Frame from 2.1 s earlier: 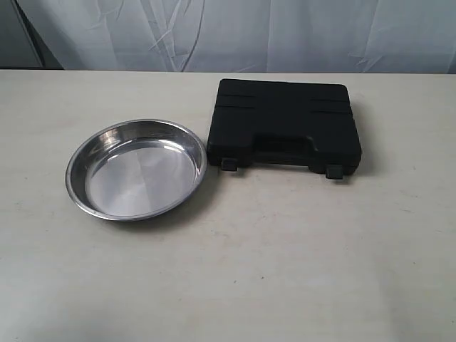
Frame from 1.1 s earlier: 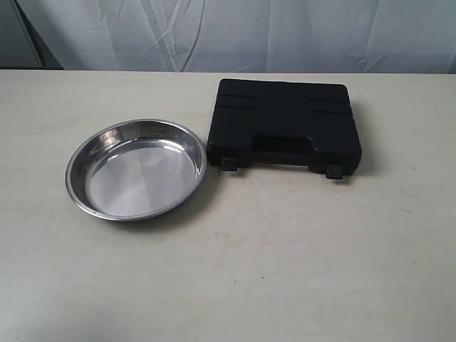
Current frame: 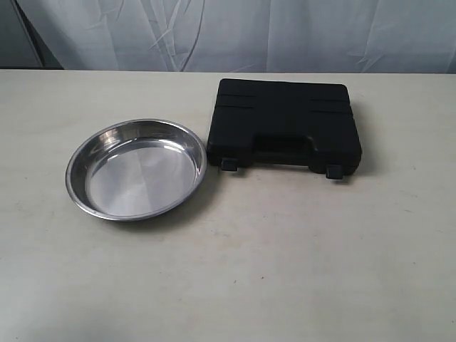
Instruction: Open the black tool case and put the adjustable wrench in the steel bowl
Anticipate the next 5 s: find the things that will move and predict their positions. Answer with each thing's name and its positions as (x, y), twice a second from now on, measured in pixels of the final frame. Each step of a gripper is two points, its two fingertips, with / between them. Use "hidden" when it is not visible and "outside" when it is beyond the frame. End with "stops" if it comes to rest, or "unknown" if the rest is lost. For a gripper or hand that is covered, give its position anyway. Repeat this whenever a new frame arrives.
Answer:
black tool case: (284, 127) (284, 127) (284, 127) (284, 127) (285, 127) (291, 135) (320, 137) (365, 127) (383, 124) (395, 125) (402, 132)
adjustable wrench with black handle: hidden hidden hidden hidden hidden hidden hidden (348, 153) (362, 152) (368, 152) (368, 152)
robot's right gripper: outside (291, 136)/(306, 121) (280, 150)/(293, 135) (274, 165)/(287, 151) (274, 165)/(283, 154) (276, 151)/(284, 141) (291, 107)/(300, 99) (386, 42)/(393, 36) (416, 28)/(423, 22) (437, 17)/(450, 7) (438, 7)/(445, 4)

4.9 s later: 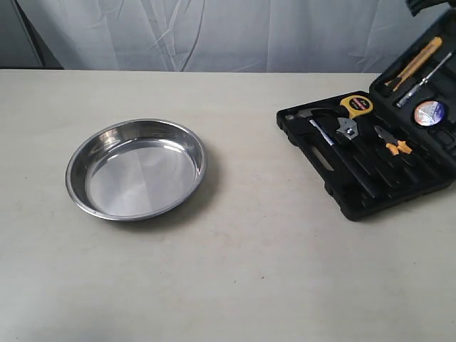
black tool case: (403, 130) (399, 141) (399, 141) (399, 141) (399, 141) (399, 141) (398, 141) (397, 141) stops
adjustable wrench with black handle: (368, 152) (368, 152) (368, 152) (368, 152) (368, 153) (367, 153) (366, 152) (364, 152) (337, 135) (298, 111) (247, 110)
robot's right gripper: outside (316, 87)/(316, 87) (353, 135)/(353, 135) (366, 98)/(366, 98) (349, 133)/(372, 128) (353, 147)/(365, 144) (360, 105)/(361, 105) (342, 139)/(370, 135) (351, 152)/(363, 150) (349, 100)/(363, 99) (170, 121)/(182, 117)

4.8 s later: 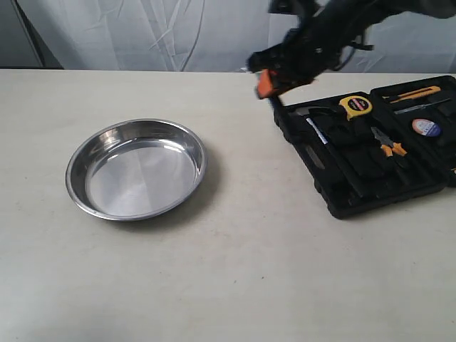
adjustable wrench with black handle: (274, 96) (205, 131) (149, 160) (147, 167) (144, 176) stops
robot's right gripper: (255, 94)/(267, 92) (123, 146)/(135, 140) (133, 161)/(145, 155) (136, 162)/(147, 156) (133, 152)/(143, 146) (151, 120)/(151, 120) (269, 114)/(269, 114) outside outside outside outside

